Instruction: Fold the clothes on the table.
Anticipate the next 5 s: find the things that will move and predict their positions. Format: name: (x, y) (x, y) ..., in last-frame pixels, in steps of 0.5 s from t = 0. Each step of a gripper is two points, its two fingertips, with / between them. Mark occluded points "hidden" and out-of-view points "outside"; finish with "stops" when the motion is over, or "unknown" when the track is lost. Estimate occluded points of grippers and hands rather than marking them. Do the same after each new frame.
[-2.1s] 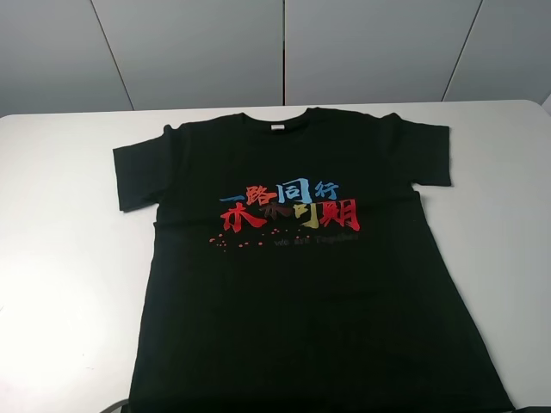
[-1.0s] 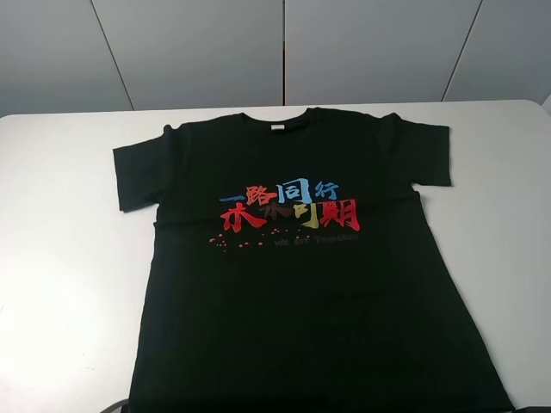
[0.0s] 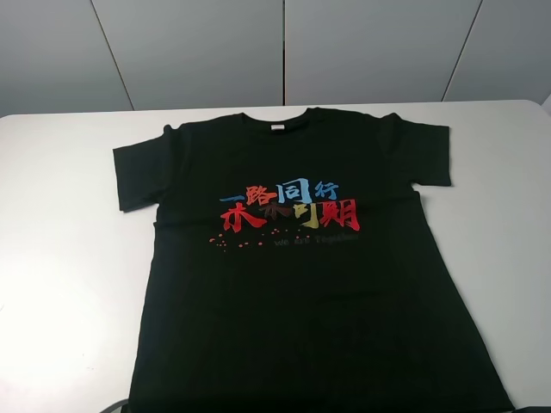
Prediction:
left gripper: outside outside outside outside outside (108, 179)/(114, 171) (137, 206)/(143, 198) (167, 234)/(172, 226) (168, 241)/(176, 225) (168, 248)/(178, 222) (169, 246)/(178, 222)
right gripper: outside outside outside outside (511, 85)/(507, 67) (446, 136)/(438, 124) (428, 153)/(421, 142) (410, 170)/(403, 160) stops

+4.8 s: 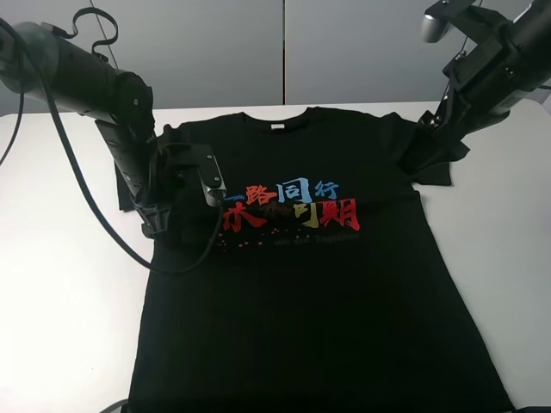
black printed T-shirt: (299, 268) (297, 269) (294, 269) (294, 269) (294, 269) (294, 269) (296, 267) (298, 264) (299, 232) (298, 137) (317, 81)
left gripper: (169, 249)/(179, 221) (170, 239)/(176, 225) (169, 231)/(173, 225) (169, 231)/(173, 225) (169, 231)/(173, 225) (169, 231)/(173, 225) (169, 231)/(173, 225) (169, 230)/(174, 224) (176, 190)/(181, 184) (183, 86)/(188, 80) (179, 38)/(184, 32)
right gripper: (407, 173)/(400, 163) (405, 169)/(399, 160) (404, 173)/(398, 163) (398, 191)/(392, 184) (401, 218)/(396, 204) (402, 231)/(397, 206) (403, 219)/(400, 203) (406, 207)/(403, 200) (416, 165)/(413, 159) (433, 104)/(429, 97) (461, 50)/(456, 43)

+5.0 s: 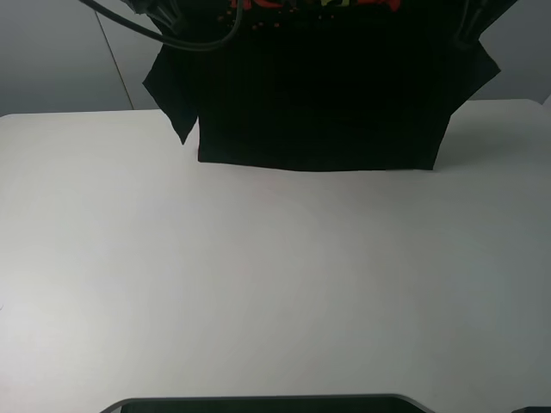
black printed T-shirt: (319, 77) (305, 127) (291, 177) (279, 217) (275, 218) (272, 219) stops
left gripper: (181, 33)/(186, 27) (159, 98)/(164, 92) (137, 164)/(141, 157) (121, 214)/(126, 207) (133, 206)/(138, 200) (146, 199)/(150, 192) (171, 191)/(175, 184) (166, 170)/(161, 145) (160, 198)/(170, 174) (153, 206)/(164, 180) (146, 214)/(158, 186)
right gripper: (461, 46)/(457, 39) (453, 105)/(449, 98) (444, 165)/(441, 157) (434, 215)/(431, 207) (422, 228)/(418, 221) (410, 242)/(405, 235) (385, 237)/(380, 230) (375, 216)/(372, 207) (392, 224)/(387, 194) (387, 226)/(382, 195) (383, 229)/(376, 196)

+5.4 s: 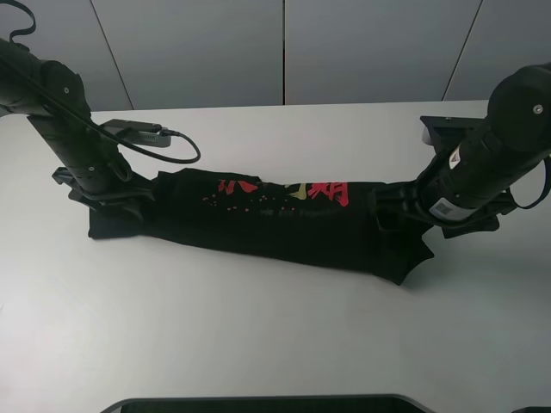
black printed T-shirt: (271, 220) (268, 220) (265, 219) (260, 218) (259, 217) (244, 210) (223, 200) (204, 199) (194, 203) (191, 207) (190, 207)
left gripper: (140, 221)/(152, 191) (140, 221)/(152, 191) (140, 221)/(152, 191) (141, 221)/(153, 191) (141, 221)/(153, 191) (141, 221)/(153, 191) (141, 221)/(153, 191) (140, 221)/(152, 191) (140, 221)/(152, 191) (120, 189)/(153, 184) (114, 162)/(155, 168)
right gripper: (380, 231)/(372, 197) (369, 235)/(362, 201) (359, 238)/(352, 205) (352, 222)/(349, 206) (350, 214)/(349, 206) (313, 200)/(311, 192) (264, 182)/(262, 175) (224, 174)/(221, 167) (196, 188)/(193, 180) (191, 203)/(187, 192) (199, 198)/(206, 186)

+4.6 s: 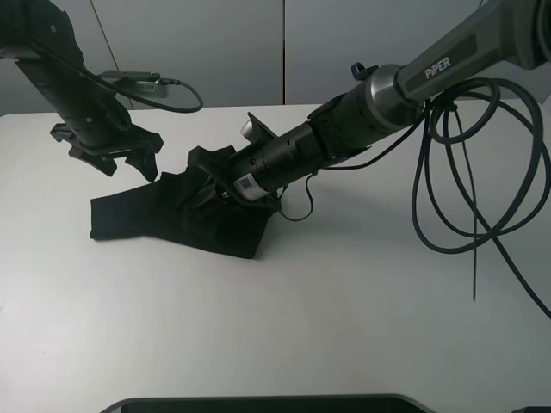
black printed T-shirt: (191, 207) (190, 207) (189, 206) (188, 206) (188, 206) (186, 205) (182, 205) stops
left gripper: (112, 176)/(153, 181) (115, 157)/(156, 163) (118, 139)/(159, 145) (121, 120)/(163, 127) (130, 156)/(158, 160) (117, 174)/(143, 177) (83, 174)/(121, 177) (84, 172)/(122, 175) (89, 170)/(125, 173) (68, 134)/(111, 143) (15, 87)/(62, 98)
right gripper: (192, 206)/(188, 194) (202, 194)/(213, 183) (211, 182)/(239, 172) (221, 169)/(264, 160) (277, 178)/(327, 166) (304, 182)/(358, 168) (303, 178)/(357, 165) (305, 176)/(360, 162) (308, 174)/(363, 159) (323, 142)/(384, 126) (371, 99)/(443, 82)

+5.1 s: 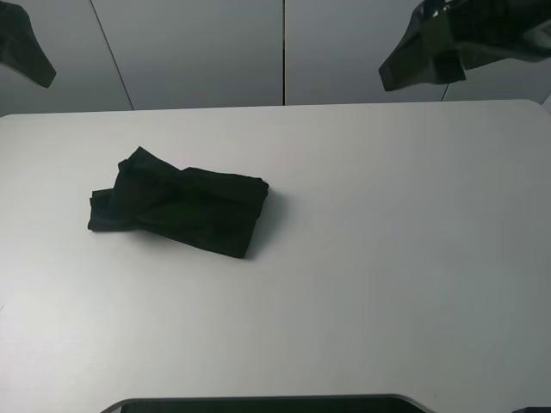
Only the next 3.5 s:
right gripper: (385, 89)/(461, 71) (508, 144)/(548, 143) outside outside outside outside outside outside

